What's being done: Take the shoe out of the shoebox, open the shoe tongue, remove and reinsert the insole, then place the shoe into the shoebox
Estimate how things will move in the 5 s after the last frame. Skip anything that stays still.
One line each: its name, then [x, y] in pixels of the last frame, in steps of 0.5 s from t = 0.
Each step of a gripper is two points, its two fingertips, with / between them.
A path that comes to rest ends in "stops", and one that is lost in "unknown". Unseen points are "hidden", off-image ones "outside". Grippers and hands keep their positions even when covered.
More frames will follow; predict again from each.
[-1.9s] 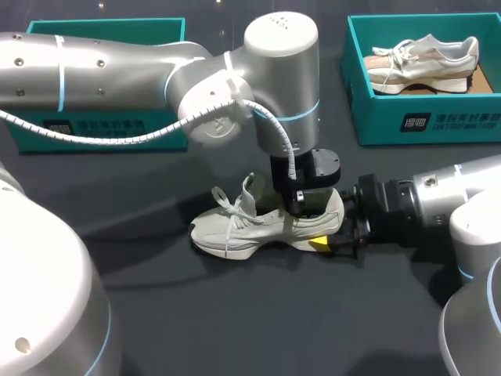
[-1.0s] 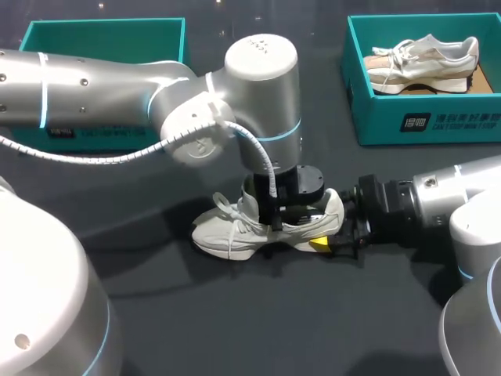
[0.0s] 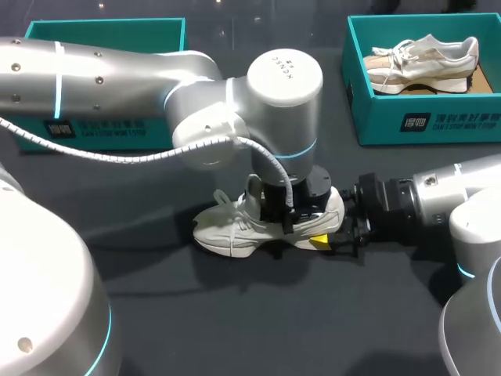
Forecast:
blue and black insole: hidden [270, 222] [271, 219] [272, 217] [278, 211] [285, 205] [294, 201] [294, 201] [294, 201] [294, 201] [297, 196]
robot's left gripper: [280, 223]/[282, 234] [275, 224]/[275, 225] [274, 219]/[274, 220] [278, 215]/[278, 216] [274, 205]/[274, 206] [287, 194]/[287, 195] [305, 187]/[308, 199] [300, 189]/[304, 207] [306, 192]/[312, 213] [310, 193]/[316, 210] [313, 197]/[314, 199]

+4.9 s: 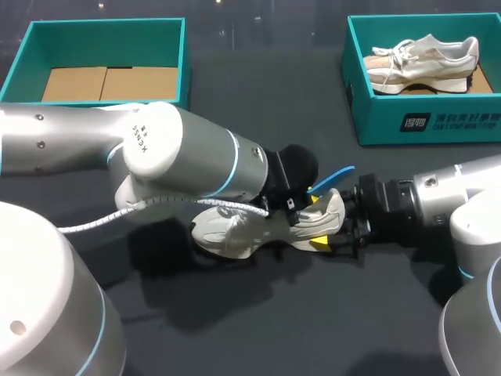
blue and black insole: [294, 201] [313, 176] [333, 152] [350, 125] [341, 102] [327, 81] [312, 61] [294, 72] [275, 93] [257, 113] [244, 125]
robot's left gripper: [313, 198]/[314, 200] [331, 179]/[332, 181] [356, 148]/[357, 150] [362, 132]/[362, 134] [367, 73]/[367, 75] [355, 49]/[356, 50] [326, 44]/[326, 45] [301, 53]/[301, 55] [282, 70]/[282, 72] [267, 96]/[266, 97] [254, 111]/[254, 112]

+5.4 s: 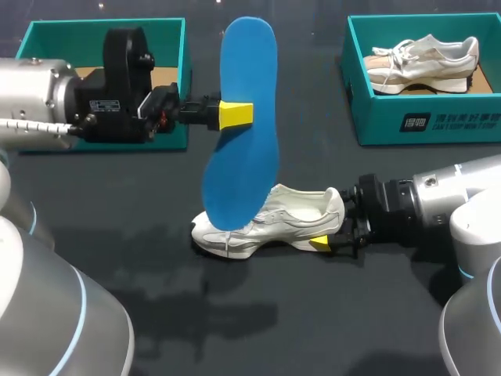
robot's right gripper: [311, 243]/[310, 212] [313, 245]/[313, 212] [325, 245]/[324, 212] [330, 233]/[332, 203] [329, 232]/[331, 203] [312, 226]/[322, 198] [306, 221]/[318, 192] [291, 213]/[303, 183] [282, 212]/[294, 183] [283, 220]/[293, 194] [284, 213]/[286, 207]

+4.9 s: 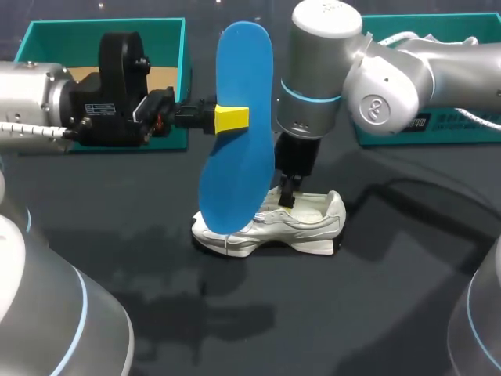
white sneaker: [268, 222] [266, 219] [272, 216] [274, 215] [276, 214] [281, 213] [284, 213] stops
robot's right gripper: [284, 215]/[288, 205] [284, 210]/[284, 209] [286, 206]/[287, 205] [287, 210]/[289, 209] [289, 211]/[290, 211] [297, 213]/[299, 213] [300, 218]/[302, 218] [301, 224]/[303, 224] [284, 212]/[310, 214] [298, 205]/[328, 210] [313, 170]/[329, 179]

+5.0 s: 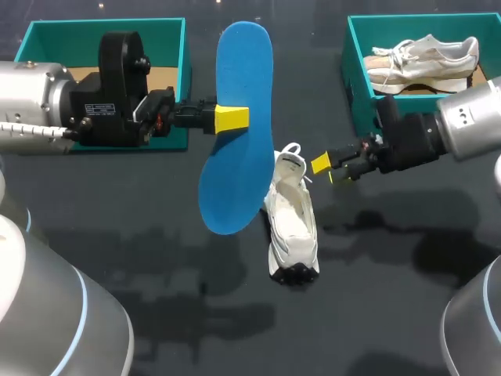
blue and black insole: [238, 129] [240, 118] [251, 129] [258, 139] [262, 146] [274, 129] [283, 136] [288, 137] [288, 138] [290, 135] [295, 144]
robot's left gripper: [248, 115]/[248, 117] [248, 115]/[248, 117] [256, 123]/[256, 126] [261, 142]/[261, 145] [269, 156]/[268, 159] [281, 152]/[280, 153] [293, 151]/[292, 153] [300, 152]/[299, 154] [301, 152]/[300, 154] [304, 155]/[303, 157] [283, 133]/[274, 153]
robot's right gripper: [313, 170]/[329, 179] [326, 155]/[330, 167] [332, 153]/[334, 167] [333, 133]/[333, 155] [339, 121]/[334, 148] [333, 115]/[329, 141] [305, 115]/[305, 137] [294, 117]/[293, 142] [287, 124]/[287, 133] [287, 131]/[287, 133] [293, 140]/[293, 142]

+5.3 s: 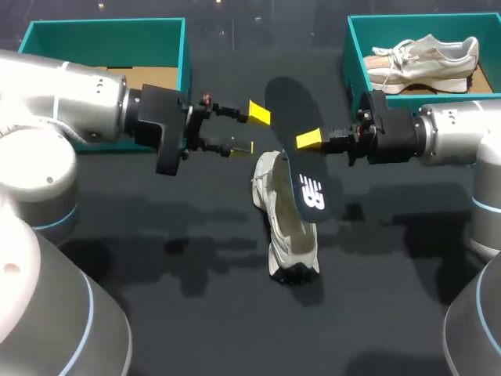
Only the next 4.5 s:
robot's left gripper: [267, 122]/[252, 148] [279, 93]/[251, 123] [293, 64]/[254, 99] [315, 52]/[268, 82] [340, 60]/[287, 72] [340, 73]/[288, 70] [330, 73]/[277, 71] [307, 79]/[253, 85] [283, 94]/[233, 106] [277, 99]/[235, 118]

